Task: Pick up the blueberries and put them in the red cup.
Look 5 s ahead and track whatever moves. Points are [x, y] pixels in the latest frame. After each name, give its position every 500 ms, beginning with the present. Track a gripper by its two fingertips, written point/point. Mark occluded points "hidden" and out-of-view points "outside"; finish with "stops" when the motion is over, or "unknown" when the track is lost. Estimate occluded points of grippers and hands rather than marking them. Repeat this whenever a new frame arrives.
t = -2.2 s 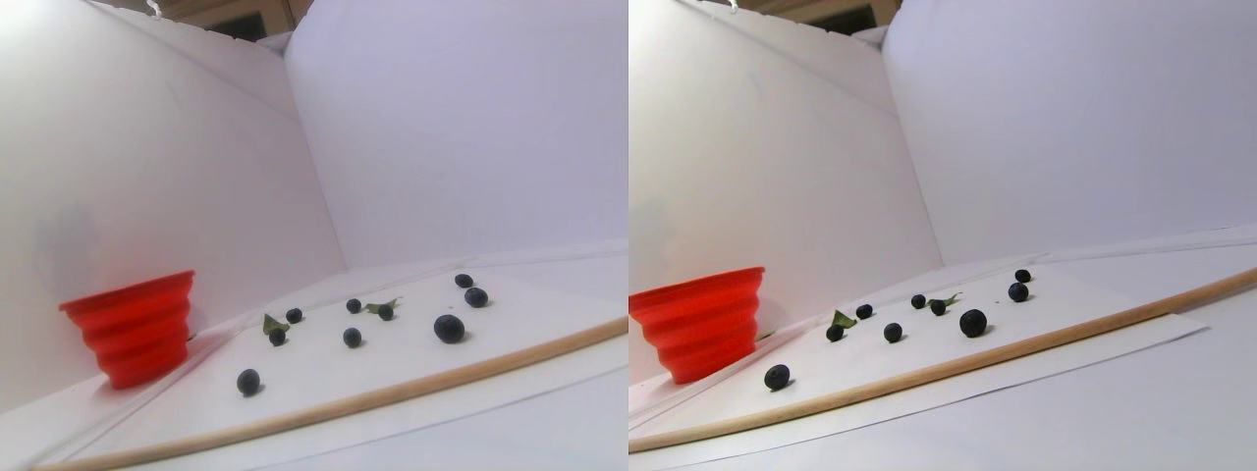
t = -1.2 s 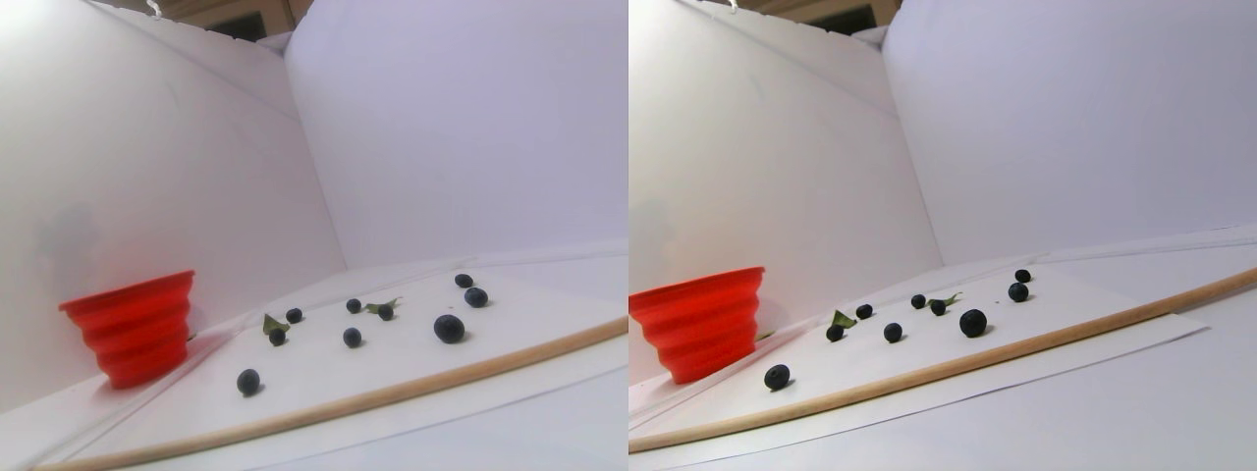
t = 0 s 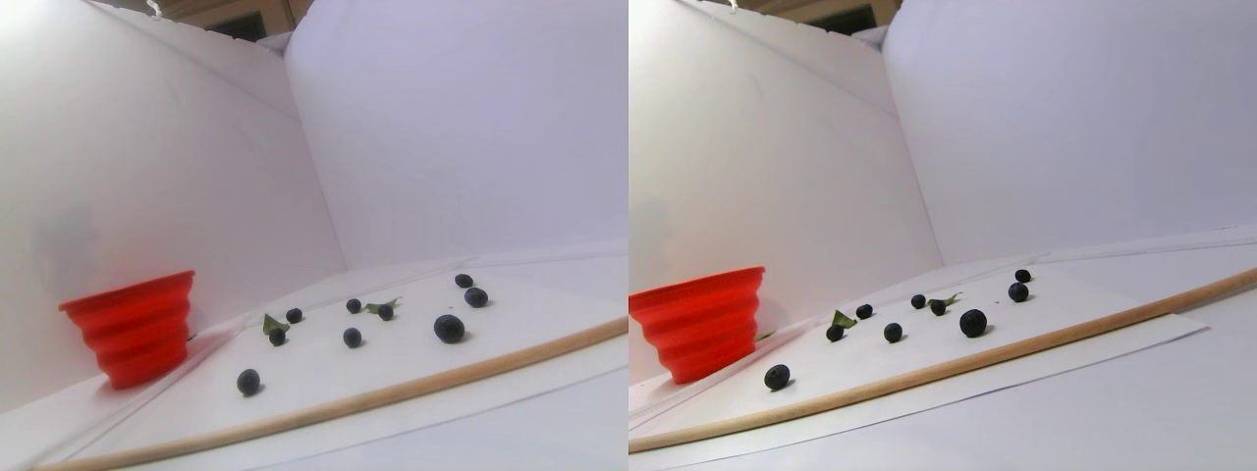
black gripper with pink fingertips: outside outside outside outside outside outside outside outside outside [367, 10]/[418, 0] [367, 39]/[418, 28]

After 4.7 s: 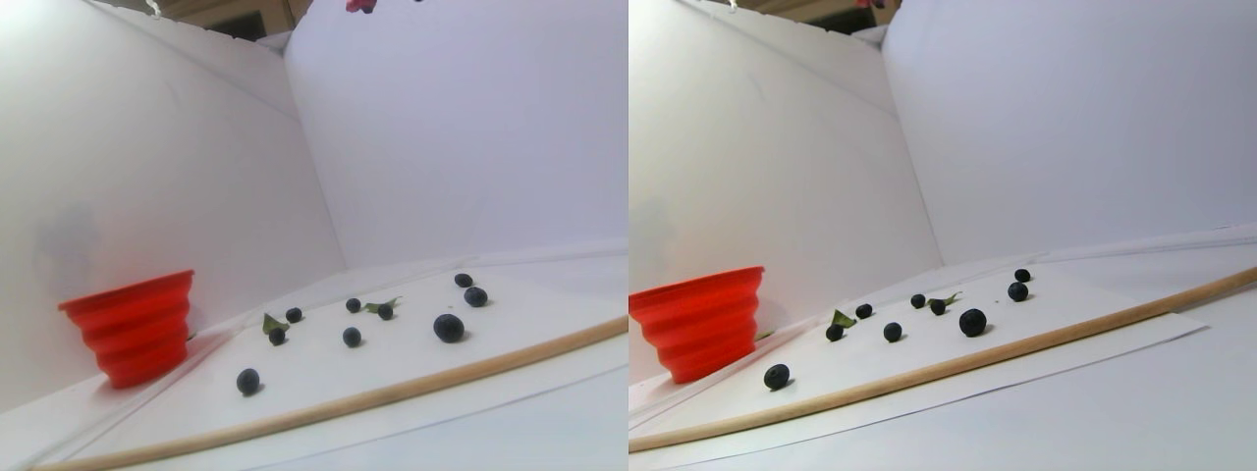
black gripper with pink fingertips: [367, 10]/[418, 0] [367, 59]/[418, 47] [367, 104]/[412, 96] [369, 136]/[412, 128] [370, 164]/[411, 155] [373, 189]/[411, 180] [383, 210]/[421, 200] [391, 233]/[431, 221] [399, 256]/[439, 243] [407, 279]/[447, 265] [415, 302]/[456, 286]

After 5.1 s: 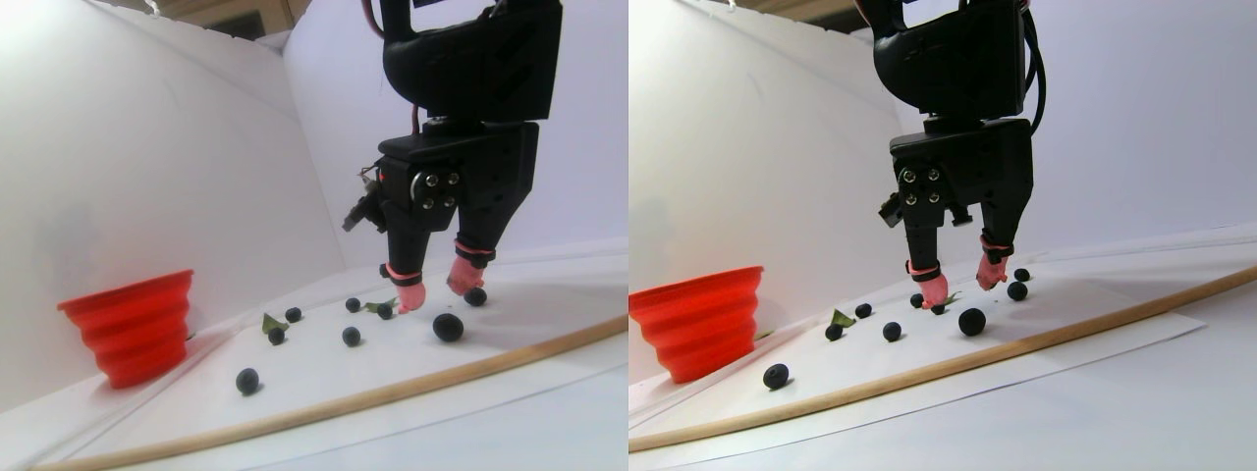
large blueberry: [448, 328] [448, 328] [447, 328] [447, 327] [452, 326] [444, 316] [425, 297] [395, 278] [363, 259] [329, 251] [295, 242]
black gripper with pink fingertips: [416, 306]/[458, 290] [417, 322]/[460, 303] [420, 334]/[462, 314] [426, 343]/[464, 321] [432, 339]/[467, 318] [426, 326]/[459, 308] [407, 307]/[439, 290] [378, 287]/[410, 273] [348, 269]/[379, 255] [313, 260]/[345, 248] [278, 251]/[311, 240]

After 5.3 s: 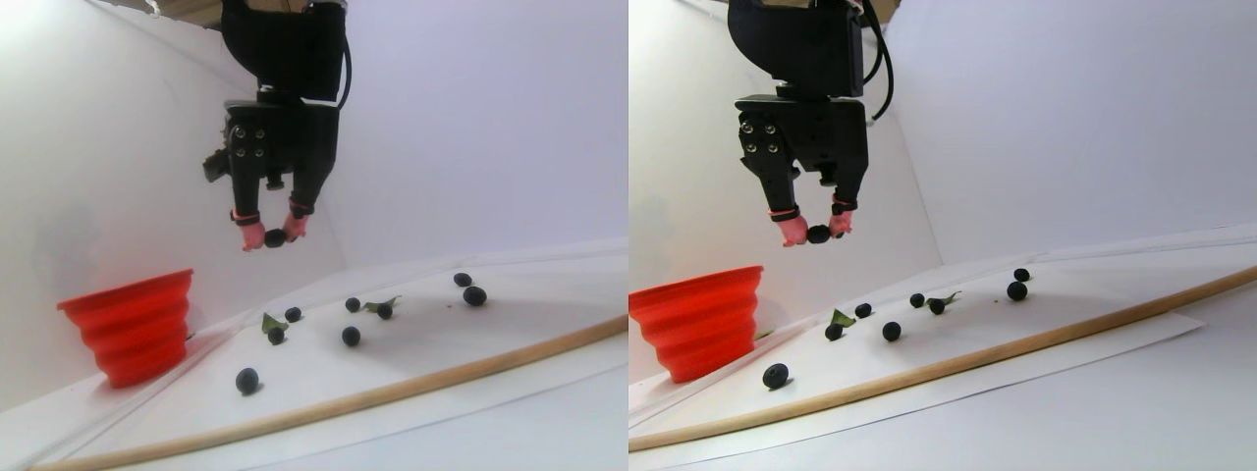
large blueberry: [275, 237] [249, 222] [223, 203] [199, 199] [177, 202] [156, 210] hidden hidden hidden hidden hidden
black gripper with pink fingertips: [257, 245]/[291, 235] [232, 229]/[265, 221] [207, 209]/[239, 203] [182, 205]/[215, 198] [161, 206]/[194, 200] [140, 215]/[173, 210] [126, 227]/[161, 220] [122, 230]/[158, 223] [138, 239]/[173, 234] [171, 218]/[204, 214] [192, 224]/[226, 218]

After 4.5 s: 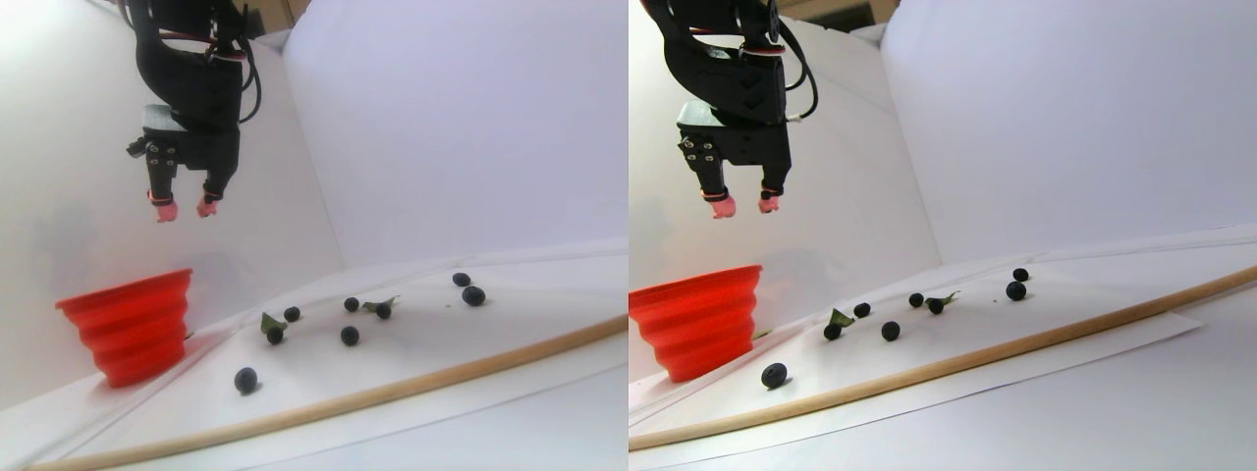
black gripper with pink fingertips: [171, 218]/[204, 214] [192, 224]/[226, 218] [218, 243]/[251, 235] [226, 241]/[257, 234] [232, 271]/[263, 259] [236, 296]/[269, 283] [240, 308]/[275, 294] [245, 316]/[281, 304] [251, 324]/[287, 314] [251, 331]/[287, 318] [253, 338]/[288, 322]

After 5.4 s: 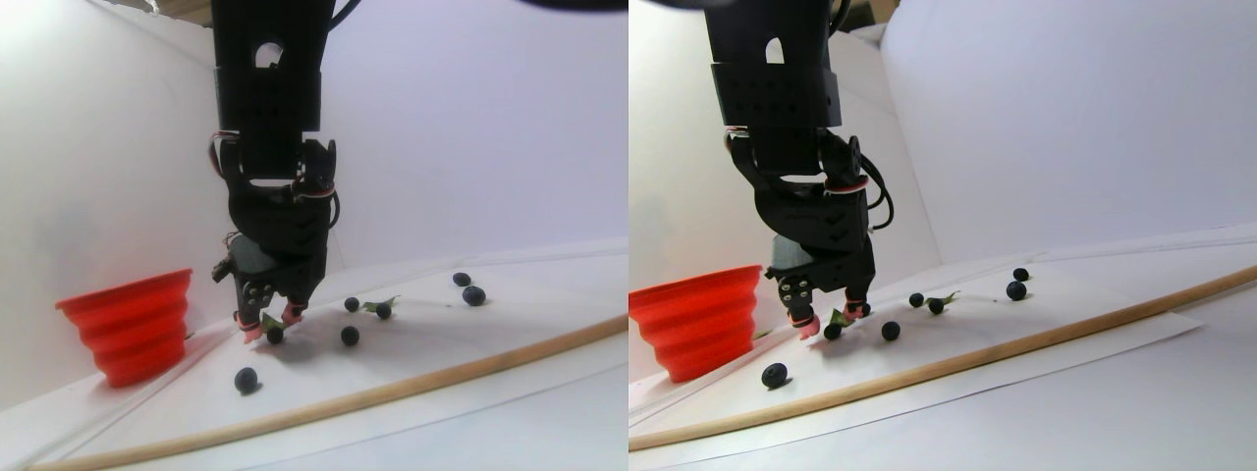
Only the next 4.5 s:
small blueberry: [277, 336] [277, 336] [277, 336] [279, 334] [279, 320] [266, 301] [254, 282] [242, 263] [223, 250] [204, 238]
black gripper with pink fingertips: [255, 343]/[289, 324] [259, 344]/[290, 327] [263, 345]/[291, 330] [265, 343]/[291, 330] [267, 330]/[293, 316] [254, 310]/[280, 298] [241, 290]/[268, 279] [228, 271]/[255, 261] [209, 258]/[237, 249] [190, 246]/[220, 238]

